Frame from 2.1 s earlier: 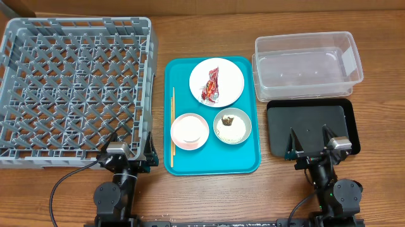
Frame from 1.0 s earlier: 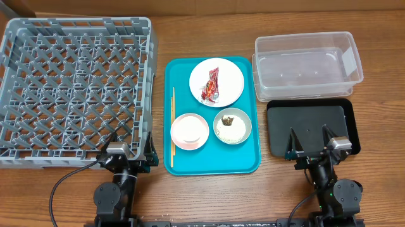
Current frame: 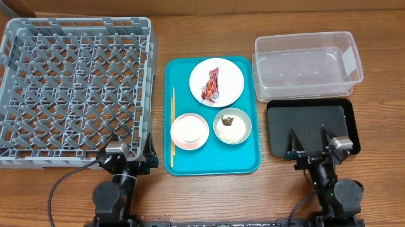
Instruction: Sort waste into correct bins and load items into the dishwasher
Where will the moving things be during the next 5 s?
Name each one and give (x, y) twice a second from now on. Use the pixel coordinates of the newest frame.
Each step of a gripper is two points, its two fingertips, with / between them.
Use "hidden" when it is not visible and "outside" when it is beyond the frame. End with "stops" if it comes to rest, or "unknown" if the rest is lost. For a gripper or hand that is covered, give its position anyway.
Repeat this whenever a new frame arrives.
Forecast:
red wrapper: (211, 86) (211, 86) (211, 86) (211, 86) (211, 86) hidden hidden (297, 40) (296, 71) hidden (297, 70)
crumpled white napkin: (211, 88) (211, 88) (211, 88) hidden hidden hidden hidden (284, 47) (277, 78) stops
robot's left gripper: (118, 136)/(149, 135) (98, 144)/(135, 136) (101, 141)/(137, 133) (80, 145)/(117, 130) stops
robot's right gripper: (290, 129)/(321, 126) (288, 107)/(321, 105) (269, 72)/(299, 70) (208, 71)/(233, 62) (196, 83)/(217, 79) (206, 91)/(210, 90) (246, 42)/(246, 42) (286, 54)/(301, 60) (287, 61)/(314, 68) (245, 110)/(269, 105) (215, 139)/(225, 132)

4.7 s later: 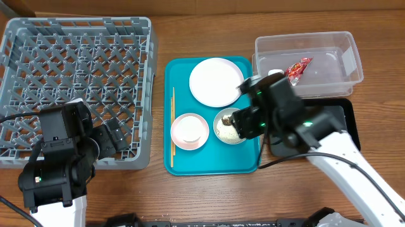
grey bowl: (232, 125) (232, 125) (235, 127) (238, 129) (263, 105) (278, 116) (299, 111) (318, 111) stops
white rice: (231, 129) hidden hidden (239, 133) (265, 110) (285, 124) (302, 136) (312, 135) stops
brown food scrap: (227, 120) hidden hidden hidden hidden (285, 121) (309, 123) (321, 125) stops
robot's right gripper: (231, 122)/(248, 114) (215, 140)/(224, 135) (217, 143)/(221, 140) (222, 138)/(223, 137) (254, 101)/(254, 101) (274, 109)/(274, 109) (303, 102)/(303, 103) (324, 101)/(324, 101) stops

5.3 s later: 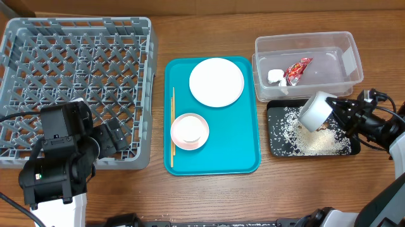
grey bowl: (317, 111) (316, 110) (291, 117) (253, 87) (226, 74) (216, 86) stops
white cup: (190, 129) (190, 129) (190, 129) (190, 129) (190, 129) (190, 129) (190, 129) (190, 129) (191, 129) (193, 127) (207, 106)
robot's left gripper: (82, 145)/(118, 131) (82, 145)/(118, 130) (82, 145)/(118, 130) (82, 144)/(118, 130) (82, 144)/(118, 130) (82, 144)/(118, 130) (82, 144)/(118, 129) (82, 144)/(118, 129) (82, 144)/(118, 130) (82, 144)/(118, 130) (102, 128)/(136, 116)
robot's right gripper: (325, 100)/(325, 100) (322, 101)/(322, 101) (284, 108)/(284, 108) (242, 96)/(242, 96) (216, 88)/(216, 88) (209, 109)/(224, 99) (198, 111)/(212, 103) (196, 131)/(206, 127) (202, 131)/(205, 130) (204, 131)/(204, 131) (237, 81)/(237, 81)

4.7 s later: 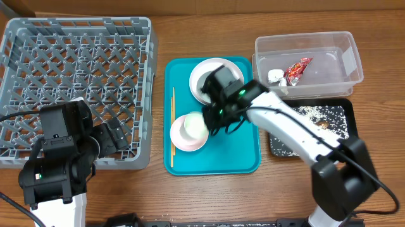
white cup: (194, 126) (216, 92) (213, 86) (210, 84) (209, 82) (208, 79) (208, 77) (208, 76) (165, 88) (98, 115) (87, 122)
robot's left gripper: (83, 144)/(119, 129) (131, 107)/(160, 102) (195, 82)/(212, 95) (204, 85)/(216, 100) (206, 81)/(218, 100) (206, 77)/(218, 96) (209, 81)/(216, 92) (205, 82)/(214, 91) (154, 99)/(169, 99) (85, 141)/(102, 130) (81, 139)/(97, 128)
robot's right gripper: (208, 119)/(208, 119) (237, 84)/(237, 84) (228, 88)/(228, 88) (227, 84)/(227, 84) (225, 81)/(225, 81) (224, 78)/(224, 78) (224, 77)/(224, 77) (224, 77)/(226, 77) (246, 82)/(259, 86) (262, 95)/(280, 97) (263, 97)/(281, 99)

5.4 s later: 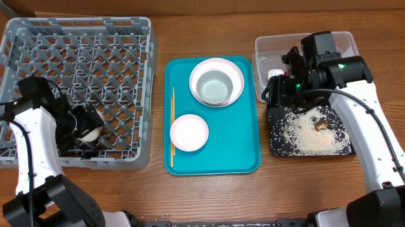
pink bowl: (189, 132) (189, 132) (189, 132) (189, 132) (187, 120) (163, 88) (130, 65) (128, 61) stops
robot's left gripper: (79, 142)/(104, 123) (83, 114)/(109, 95) (162, 104)/(193, 106) (204, 133)/(218, 138) (205, 139)/(205, 139) (177, 82)/(177, 82) (127, 68)/(127, 68) (121, 67)/(121, 67) (121, 66)/(125, 65) (142, 60)/(154, 62) (131, 63)/(145, 66)
robot's right gripper: (263, 97)/(281, 100) (264, 99)/(282, 101) (293, 97)/(326, 110) (304, 99)/(336, 115) stops

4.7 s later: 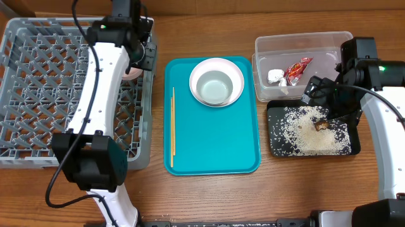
pink bowl: (128, 62) (128, 62) (132, 62) (122, 59) (103, 57) (101, 66) (89, 76) (90, 80) stops
robot's left gripper: (135, 59)/(149, 62) (134, 70)/(147, 72) (143, 73)/(144, 73) (132, 60)/(132, 60) (106, 53)/(106, 53) (103, 60)/(103, 60) (77, 85)/(75, 74) (79, 72)/(91, 63) (170, 60)/(199, 71) (220, 84)/(238, 96) (219, 99)/(225, 103)
robot's right gripper: (304, 100)/(336, 116) (304, 100)/(336, 116) (304, 101)/(336, 116) (304, 102)/(336, 116) (304, 103)/(336, 118) (304, 103)/(336, 118) (304, 103)/(336, 118) (307, 110)/(342, 123) (310, 111)/(345, 123) stops

